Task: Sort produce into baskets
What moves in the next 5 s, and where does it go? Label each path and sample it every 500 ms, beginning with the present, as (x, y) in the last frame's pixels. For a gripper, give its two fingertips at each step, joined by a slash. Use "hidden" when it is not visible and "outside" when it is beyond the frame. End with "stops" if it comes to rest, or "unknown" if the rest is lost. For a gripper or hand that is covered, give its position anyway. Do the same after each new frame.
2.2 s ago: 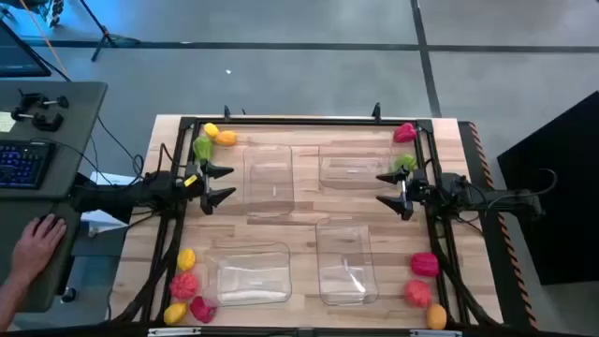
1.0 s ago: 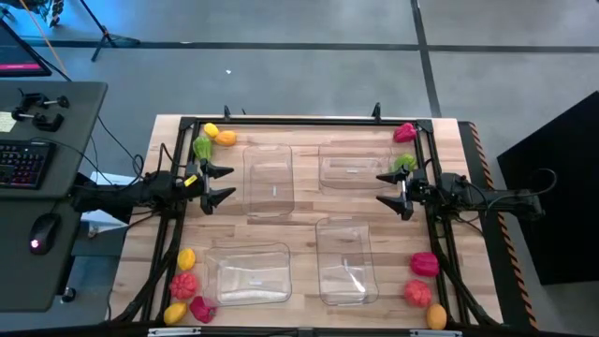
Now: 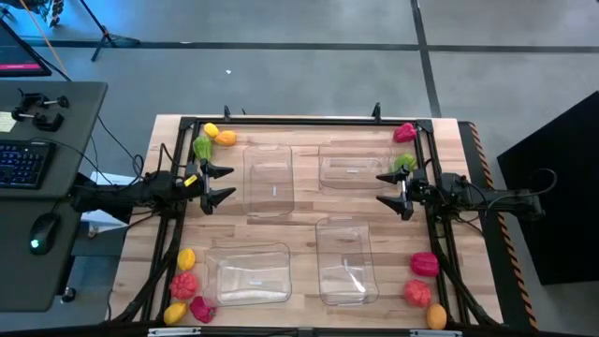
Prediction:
robot's left gripper: (234, 171)/(236, 189) (234, 171)/(236, 189) (217, 151)/(207, 162) (210, 124)/(230, 132) (202, 143)/(222, 146) (198, 147)/(218, 150) (191, 150)/(211, 149) (187, 145)/(208, 145) (194, 147)/(214, 147) (190, 153)/(211, 152) (191, 151)/(210, 149)

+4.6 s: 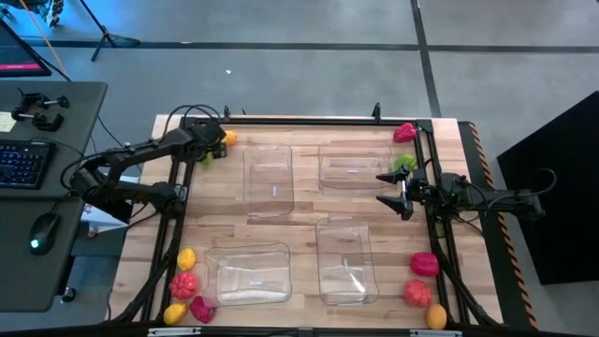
green chayote: (203, 150) (203, 150) (204, 151) hidden (234, 134) (256, 154) (273, 165) (273, 174) (270, 192) stops
robot's left gripper: (192, 153)/(212, 151) (191, 151)/(211, 148) (194, 151)/(213, 150) (199, 151)/(213, 151) (220, 143)/(230, 143) (262, 156)/(268, 162) (275, 165)/(282, 175) (272, 163)/(280, 179) (271, 127)/(280, 151) (256, 105)/(274, 124) (255, 97)/(270, 111)
robot's right gripper: (376, 196)/(375, 178) (376, 196)/(375, 178) (376, 196)/(375, 178) (376, 196)/(375, 178) (376, 196)/(375, 178) (376, 196)/(375, 178) (376, 196)/(375, 178) (376, 196)/(375, 178) (376, 194)/(376, 175) (421, 132)/(418, 127) (415, 150)/(435, 159)

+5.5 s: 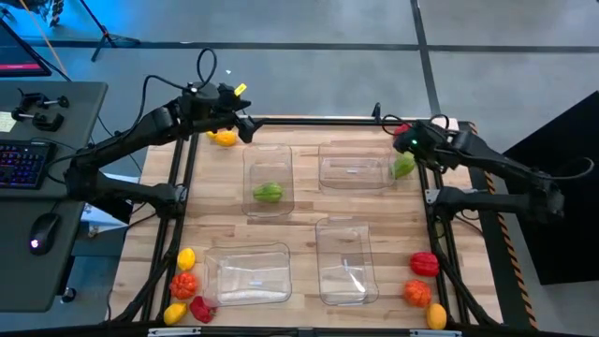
green chayote: (268, 192) (268, 192) (268, 192) (268, 192) (268, 192) (268, 192) (268, 192) (268, 192) (268, 192) (266, 197) (263, 205)
green chayote: (403, 166) (403, 166) (403, 166) (404, 168) (405, 168) (359, 158) (314, 149) (283, 163) (284, 161) (281, 164) (274, 170)
robot's left gripper: (251, 104)/(266, 119) (248, 101)/(265, 116) (248, 100)/(265, 115) (246, 95)/(264, 110) (246, 89)/(264, 103) (242, 66)/(260, 80) (254, 78)/(265, 90) (255, 80)/(265, 90) (251, 73)/(257, 88) (244, 71)/(249, 87) (257, 97)/(260, 114)
robot's right gripper: (399, 146)/(418, 158) (412, 144)/(429, 158) (402, 149)/(417, 163) (400, 160)/(414, 175) (401, 159)/(412, 169) (396, 109)/(409, 115) (306, 142)/(312, 140) (275, 160)/(281, 155) (277, 153)/(284, 149) (274, 153)/(284, 149) (299, 136)/(306, 125)

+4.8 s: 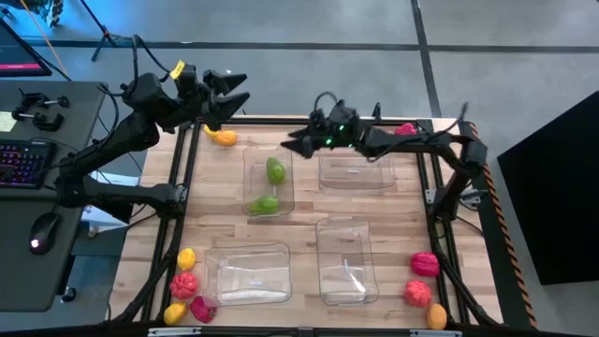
red bell pepper: (424, 264) (424, 264) (424, 264) (424, 264) (425, 264) (426, 264) (427, 264) hidden (373, 195) (369, 153) hidden
robot's left gripper: (248, 78)/(251, 95) (271, 110)/(275, 128) (284, 105)/(287, 120) (266, 131)/(262, 153) (258, 136)/(253, 159) (258, 134)/(253, 156) (258, 131)/(254, 151) (258, 129)/(255, 149) (258, 128)/(255, 149) (259, 133)/(254, 153) (259, 134)/(255, 154)
robot's right gripper: (281, 142)/(288, 135) (330, 163)/(336, 148) (373, 206)/(371, 199) (391, 246)/(401, 231) (413, 272)/(423, 250) (427, 269)/(435, 246) (427, 274)/(433, 252) (423, 270)/(428, 254) (360, 192)/(374, 180) (359, 156)/(375, 151) (357, 155)/(379, 149)

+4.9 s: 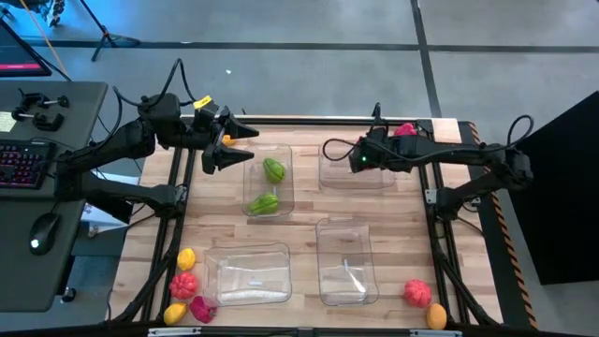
red bell pepper: (404, 133) (404, 133) hidden (404, 133) (404, 133) (403, 138) (402, 143) (402, 146) (402, 146) (402, 146) hidden
robot's left gripper: (259, 134)/(255, 154) (258, 132)/(256, 150) (267, 119)/(272, 132) (276, 75)/(285, 83) (268, 52)/(277, 58) (256, 45)/(266, 49) (255, 45)/(266, 49) (256, 45)/(266, 50) (256, 45)/(266, 50) (262, 42)/(266, 49) (263, 34)/(262, 43)
robot's right gripper: (357, 156)/(379, 150) (356, 155)/(377, 153) (382, 127)/(400, 137) (390, 126)/(406, 139) (399, 129)/(410, 144) (397, 130)/(406, 146) (401, 132)/(411, 148) (398, 139)/(409, 154) (395, 142)/(408, 155) (399, 146)/(409, 154) (399, 135)/(412, 141)

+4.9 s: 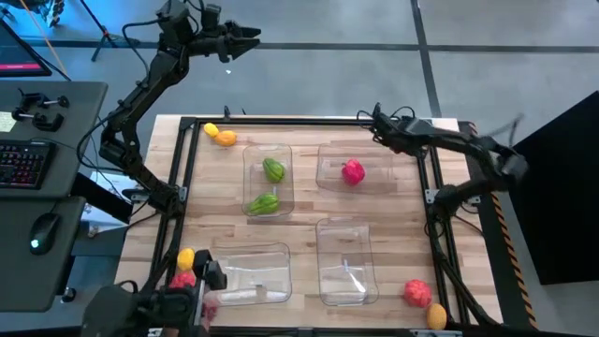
red bell pepper: hidden (379, 134) (366, 158) (368, 169) (370, 180) (373, 186) stops
robot's left gripper: (262, 33)/(261, 42) (278, 45)/(275, 54) (296, 89)/(297, 99) (277, 115)/(275, 133) (262, 160)/(258, 176) (238, 258)/(237, 278) (192, 297)/(191, 327) (196, 294)/(192, 325) (198, 295)/(192, 326) (204, 295)/(195, 325) (203, 295)/(197, 324)
robot's right gripper: (393, 140)/(406, 145) (359, 136)/(370, 134) (356, 168)/(369, 161) (359, 174)/(378, 169) (345, 170)/(363, 167) (351, 178)/(369, 170) stops

